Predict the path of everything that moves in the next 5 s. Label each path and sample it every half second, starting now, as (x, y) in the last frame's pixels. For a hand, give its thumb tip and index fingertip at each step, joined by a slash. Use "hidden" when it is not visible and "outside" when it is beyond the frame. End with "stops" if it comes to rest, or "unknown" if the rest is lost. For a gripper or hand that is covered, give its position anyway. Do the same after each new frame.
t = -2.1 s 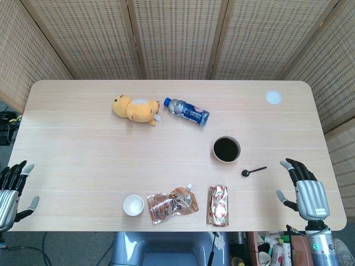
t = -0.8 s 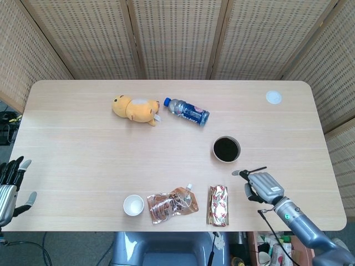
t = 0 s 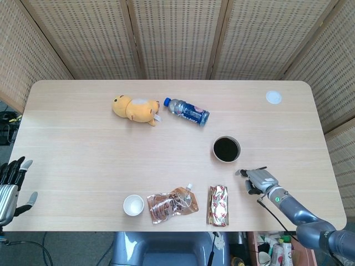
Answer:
small black spoon: (253, 171) (255, 170) (258, 167) (251, 162) (248, 168) (248, 168) (248, 168) (249, 169) (251, 174) (252, 177) (252, 177)
right robot hand: (247, 182)/(236, 174) (252, 181)/(242, 173) (254, 180)/(244, 173) (266, 180)/(257, 172) (276, 175)/(267, 166) (262, 176)/(252, 167) (254, 174)/(244, 167) (251, 175)/(242, 168) (254, 180)/(244, 173) (259, 184)/(250, 177) (266, 187)/(257, 180)

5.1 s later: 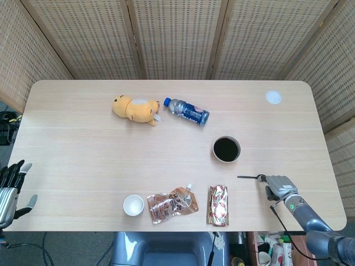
left robot hand: (36, 196)/(31, 163) (36, 196)/(31, 164) (34, 197)/(29, 165) (33, 197)/(27, 166) (30, 197)/(24, 165) (27, 197)/(20, 165) (25, 197)/(19, 165) stops
right robot hand: (267, 187)/(258, 181) (272, 188)/(264, 183) (272, 184)/(263, 180) (270, 181)/(262, 177) (259, 178)/(253, 172) (249, 179)/(244, 169) (245, 179)/(241, 171) (243, 178)/(239, 171) stops

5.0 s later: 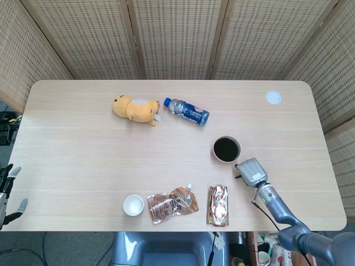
small black spoon: (249, 172) (249, 172) (249, 172) (251, 171) (252, 171) (246, 168) (235, 161) (225, 152) (221, 149) (228, 146) (220, 149)
right robot hand: (242, 177)/(240, 174) (240, 177)/(237, 175) (241, 177)/(238, 175) (243, 177)/(241, 175) (244, 176)/(242, 173) (238, 171)/(237, 167) (227, 159)/(226, 155) (217, 148)/(216, 145) (214, 147)/(211, 144) (221, 146)/(221, 142) (212, 148)/(211, 145)

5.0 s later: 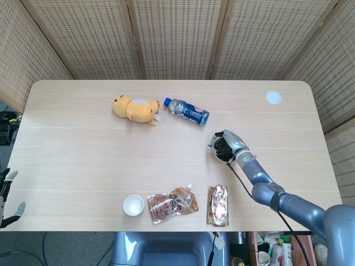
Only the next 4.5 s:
right robot hand: (212, 148)/(211, 145) (218, 148)/(218, 145) (217, 147)/(217, 144) (218, 149)/(217, 146) (219, 147)/(218, 143) (213, 151)/(212, 148) (216, 155)/(216, 151) (216, 156)/(218, 150) (231, 160)/(235, 151) (258, 171)/(260, 155)

